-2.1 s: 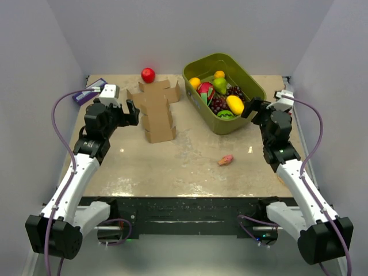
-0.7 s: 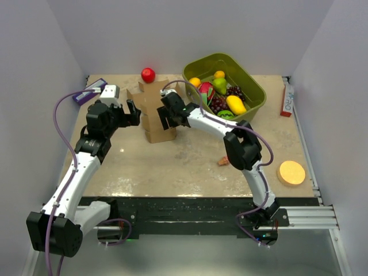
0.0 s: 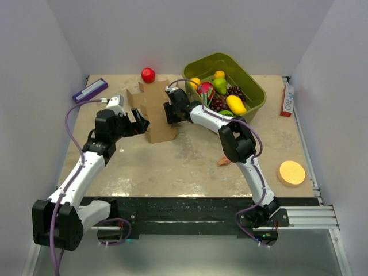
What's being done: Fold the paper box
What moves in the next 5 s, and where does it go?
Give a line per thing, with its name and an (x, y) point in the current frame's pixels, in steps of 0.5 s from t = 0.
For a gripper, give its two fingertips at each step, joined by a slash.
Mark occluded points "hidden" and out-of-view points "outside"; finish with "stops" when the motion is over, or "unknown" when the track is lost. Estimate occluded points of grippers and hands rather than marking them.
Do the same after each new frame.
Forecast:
brown cardboard box blank: (155, 109) (154, 110) (155, 109) (159, 122) (160, 128) (154, 136) (152, 137) (152, 137) (156, 133) (160, 122) (160, 123)
robot's left gripper: (131, 125)/(148, 122) (126, 133)/(143, 127) (133, 132)/(147, 127) (139, 134)/(149, 130) (146, 135)/(149, 133) (140, 146)/(145, 144) (117, 127)/(135, 122) (115, 107)/(133, 104) (119, 111)/(137, 109) (120, 108)/(137, 107) (122, 107)/(135, 105)
robot's right gripper: (168, 121)/(174, 119) (168, 118)/(168, 118) (168, 113)/(168, 113) (171, 122)/(171, 122) (173, 130)/(173, 130) (173, 134)/(186, 132) (167, 113)/(181, 110) (170, 118)/(182, 115) (177, 117)/(177, 117) (183, 105)/(183, 105) (184, 104)/(184, 104)

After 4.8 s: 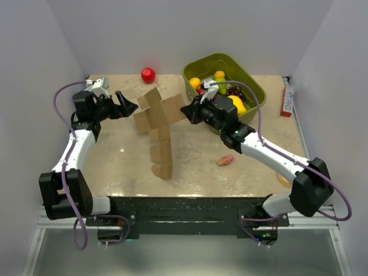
brown cardboard box blank: (160, 125) (160, 120) (157, 125) (156, 128) (167, 128) (173, 138) (179, 145) (186, 148) (190, 145) (187, 141) (186, 140)
robot's left gripper: (123, 107)/(137, 106) (126, 106)/(138, 105) (129, 105)/(137, 105) (134, 105)/(134, 105) (147, 109)/(147, 109) (155, 119)/(155, 119) (161, 126)/(161, 126) (164, 131)/(164, 131) (164, 135)/(164, 135) (156, 128)/(169, 142) (151, 124)/(168, 133)
robot's right gripper: (182, 108)/(182, 108) (183, 105)/(183, 105) (181, 108)/(181, 108) (183, 109)/(184, 108) (179, 117)/(189, 120) (166, 119)/(171, 128) (166, 114)/(170, 125) (168, 116)/(171, 125) (171, 124)/(172, 127) (173, 128)/(173, 128) (175, 130)/(175, 130)

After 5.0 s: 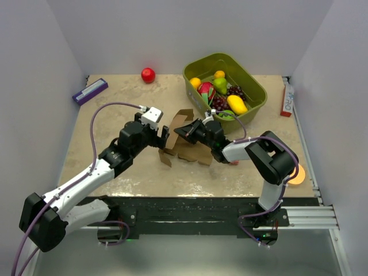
robot's left gripper: (151, 125)/(168, 133) (141, 136)/(159, 137) (140, 152)/(155, 153) (148, 145)/(161, 149) (152, 139)/(165, 145) (156, 135)/(169, 142) (159, 134)/(173, 140) (157, 129)/(174, 137) (135, 143)/(153, 143) (155, 153)/(169, 156) (160, 149)/(174, 152)

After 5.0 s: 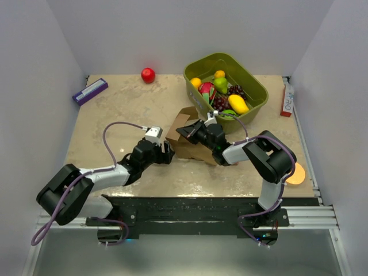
brown cardboard box blank: (190, 138) (190, 138) (191, 138) (191, 138) (192, 139) (193, 139) (193, 141) (195, 144) (197, 149) (197, 151) (196, 153)
robot's left gripper: (161, 149)/(174, 152) (166, 147)/(180, 150) (169, 150)/(182, 153) (169, 146)/(178, 147) (168, 144)/(178, 145) (170, 147)/(183, 149) (171, 148)/(181, 150) (169, 142)/(176, 145) (172, 145)/(178, 150) stops
robot's right gripper: (178, 130)/(178, 130) (178, 130)/(178, 130) (178, 130)/(178, 130) (178, 130)/(178, 130) (178, 129)/(178, 129) (178, 129)/(179, 129) (179, 130)/(181, 132) (185, 131)/(194, 136) (195, 111)/(208, 113) (192, 123)/(202, 124) (192, 126)/(200, 126)

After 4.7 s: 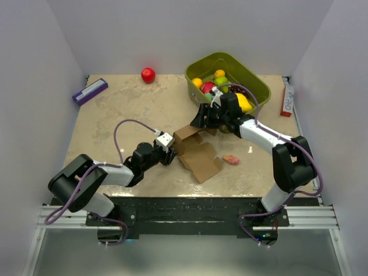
brown cardboard box blank: (197, 151) (195, 155) (195, 155) (194, 155) (193, 154) (191, 153) (193, 152) (194, 151) (191, 155) (187, 156) (185, 156)
robot's left gripper: (172, 146)/(178, 151) (171, 146)/(178, 152) (171, 146)/(178, 152) (169, 145)/(179, 153) (164, 142)/(178, 151) (161, 150)/(173, 157) (170, 145)/(178, 150) (174, 145)/(182, 149) (173, 144)/(179, 146) (172, 143)/(172, 143) (171, 141)/(172, 141)
robot's right gripper: (192, 124)/(201, 124) (193, 131)/(198, 131) (191, 131)/(196, 132) (190, 133)/(192, 133) (189, 133)/(190, 133) (189, 131)/(190, 131) (191, 130)/(191, 131) (191, 130)/(191, 130) (192, 134)/(193, 134) stops

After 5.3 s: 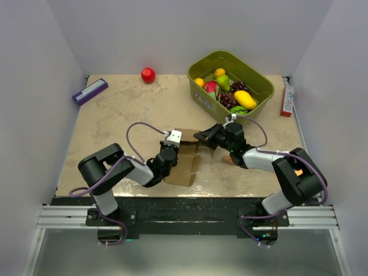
robot's left gripper: (172, 140)/(173, 140) (164, 146)/(174, 149) (167, 146)/(179, 151) (171, 140)/(182, 144) (174, 139)/(184, 143) (175, 140)/(185, 143) (176, 139)/(185, 142) (178, 138)/(179, 139) (176, 133)/(176, 133) (173, 136)/(177, 137) (165, 138)/(179, 145)

